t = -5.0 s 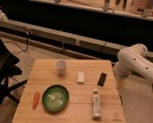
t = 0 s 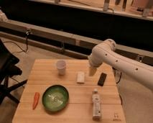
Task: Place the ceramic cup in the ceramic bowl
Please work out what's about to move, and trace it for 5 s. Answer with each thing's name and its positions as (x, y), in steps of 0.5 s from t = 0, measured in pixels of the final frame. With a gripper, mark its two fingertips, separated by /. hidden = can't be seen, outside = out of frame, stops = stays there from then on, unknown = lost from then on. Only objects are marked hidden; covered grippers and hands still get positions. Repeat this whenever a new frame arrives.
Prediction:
robot's right gripper: (91, 75)/(90, 60) (87, 74)/(86, 58) (81, 73)/(81, 57) (78, 72)/(78, 56) (76, 71)/(75, 56) (74, 70)/(73, 56) (73, 70)/(72, 56) (72, 71)/(71, 57) (71, 71)/(70, 58) (72, 73)/(70, 59) (73, 75)/(68, 61)

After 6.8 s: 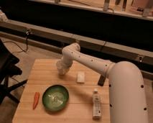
white cup: (61, 67) (61, 68) (60, 68) (60, 68) (59, 68) (58, 70) (57, 71) (56, 73) (56, 74) (55, 75) (55, 77)
robot's right gripper: (65, 73)/(62, 69) (64, 71)/(64, 70) (64, 70)/(64, 69) (63, 71)/(63, 70) (63, 72)/(62, 71) (62, 73)/(62, 72) (62, 75)/(61, 74) (61, 77)/(61, 76) (61, 78)/(60, 77) (60, 79)/(59, 78) (59, 81)/(59, 80)

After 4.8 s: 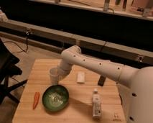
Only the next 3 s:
white cup: (55, 76) (54, 77) (54, 78) (54, 79) (54, 79) (54, 80) (54, 81)
robot's right gripper: (60, 80)/(59, 79) (59, 81)/(59, 80) (59, 82)/(58, 81) (59, 83)/(59, 82) (59, 84)/(59, 83) (59, 85)/(59, 84) (60, 85)/(58, 84)

